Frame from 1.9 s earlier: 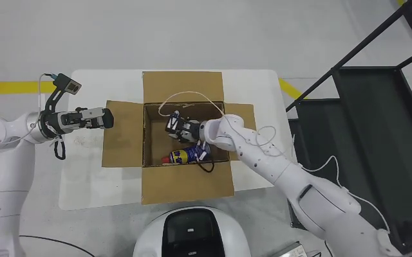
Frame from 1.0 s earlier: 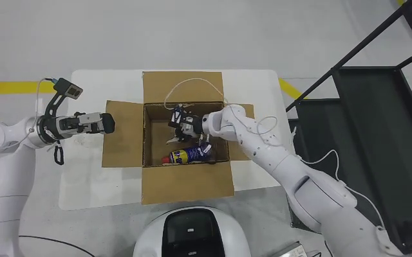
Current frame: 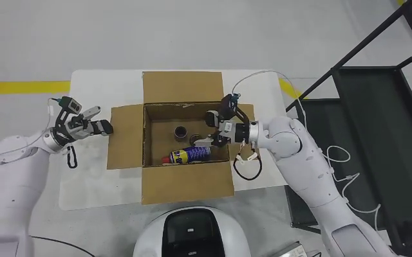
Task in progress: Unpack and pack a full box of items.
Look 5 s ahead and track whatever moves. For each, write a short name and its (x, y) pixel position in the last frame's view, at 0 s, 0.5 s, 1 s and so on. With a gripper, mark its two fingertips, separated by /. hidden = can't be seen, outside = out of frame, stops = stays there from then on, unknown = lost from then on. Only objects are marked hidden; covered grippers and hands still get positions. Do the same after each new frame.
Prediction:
robot's left gripper: (114, 124)/(97, 107) (100, 119)/(81, 104) (120, 112)/(96, 95) (149, 117)/(137, 100) (157, 119)/(153, 103) (157, 122)/(162, 113) (149, 105)/(149, 93) (131, 82)/(133, 69) (141, 81)/(148, 67) (149, 80)/(151, 64) (154, 92)/(159, 85)
robot's right gripper: (195, 147)/(204, 117) (214, 133)/(223, 114) (264, 111)/(267, 117) (252, 126)/(249, 130) (236, 135)/(227, 130) (204, 150)/(210, 138) (212, 147)/(215, 134) (230, 158)/(235, 153) (222, 177)/(229, 172) (229, 182)/(223, 179) (225, 149)/(223, 146)

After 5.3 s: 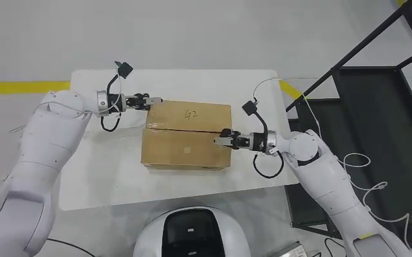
robot's left gripper: (153, 102)/(161, 101) (144, 103)/(146, 100) (132, 117)/(127, 114) (132, 117)/(127, 115) (130, 124)/(120, 113) (127, 128)/(112, 116) (122, 127)/(106, 114) (116, 138)/(98, 125) (125, 146)/(106, 130) (130, 140)/(110, 123) (124, 134)/(111, 123)
robot's right gripper: (216, 141)/(220, 136) (210, 127)/(219, 128) (207, 128)/(218, 130) stops

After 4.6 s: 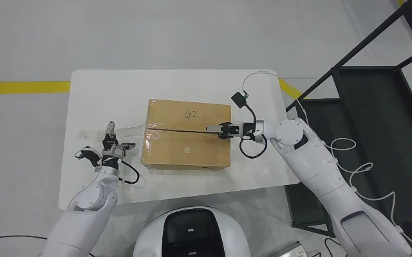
brown cardboard box: (187, 135) (187, 135) (187, 135) (187, 135) (187, 135) (191, 135) (193, 135) (199, 135) (202, 136) stops
clear tape strip: (112, 133) (111, 132) (113, 122) (128, 116) (142, 112) (156, 114) (164, 121) (176, 127) (185, 131) (189, 132) (193, 132)
robot's left gripper: (130, 140)/(110, 122) (119, 131)/(111, 124) (114, 118)/(114, 118) (144, 114)/(144, 114) (158, 114)/(158, 114) (171, 119)/(172, 119) (170, 124)/(186, 122) (179, 123)/(203, 126) (189, 120)/(215, 127) (187, 120)/(217, 129) (198, 126)/(228, 136)
robot's right gripper: (207, 128)/(217, 130) (207, 128)/(217, 130) (207, 128)/(217, 130) (207, 128)/(217, 130) (209, 127)/(217, 131) (212, 125)/(220, 130) (227, 116)/(231, 124) (249, 115)/(248, 125) (258, 116)/(255, 129) (252, 120)/(251, 133) (251, 120)/(251, 134)

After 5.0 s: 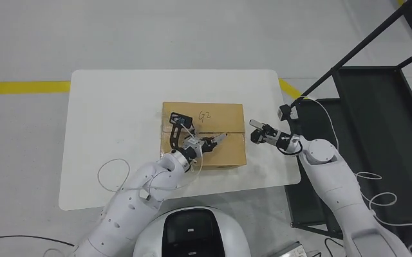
clear tape strip: (193, 132) (196, 125) (196, 125) (197, 126) (199, 126) (201, 127) (201, 130) (202, 132) stops
robot's left gripper: (198, 126)/(228, 136) (204, 121)/(232, 133) (190, 123)/(218, 133) (204, 132)/(232, 143) (209, 124)/(236, 136) (195, 119)/(223, 124) (210, 128)/(237, 136) (227, 129)/(252, 136) (208, 115)/(235, 125) (163, 117)/(185, 123) (114, 119)/(121, 109)
robot's right gripper: (251, 120)/(251, 134) (250, 120)/(249, 133) (247, 119)/(247, 131) (251, 119)/(251, 132) (251, 120)/(251, 132) (251, 120)/(250, 132) (253, 120)/(252, 133) (255, 121)/(254, 133) (276, 117)/(272, 131) (274, 112)/(271, 124) (251, 109)/(253, 114)

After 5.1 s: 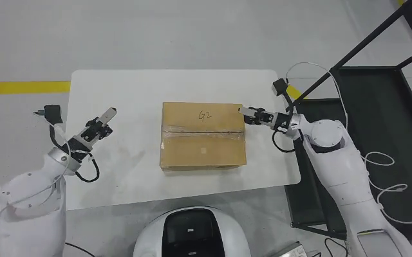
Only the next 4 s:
brown cardboard box: (203, 136) (203, 136) (203, 136) (203, 136) (204, 136) (205, 137) (215, 139) (210, 141) (210, 141)
clear tape strip: (203, 135) (203, 135) (203, 135) (203, 135) (204, 136) (205, 136) (217, 137) (210, 138) (210, 138)
robot's left gripper: (109, 121)/(115, 109) (95, 124)/(91, 110) (89, 123)/(83, 110) (89, 123)/(87, 111) (92, 121)/(102, 115) (102, 121)/(115, 117) (106, 120)/(118, 114) (101, 121)/(108, 112) (102, 121)/(109, 112)
robot's right gripper: (240, 110)/(244, 114) (214, 112)/(222, 115) (183, 108)/(189, 123) (149, 116)/(166, 130) (170, 120)/(187, 132) (208, 119)/(220, 137) (247, 110)/(249, 133) (267, 100)/(259, 121) (280, 98)/(269, 117)

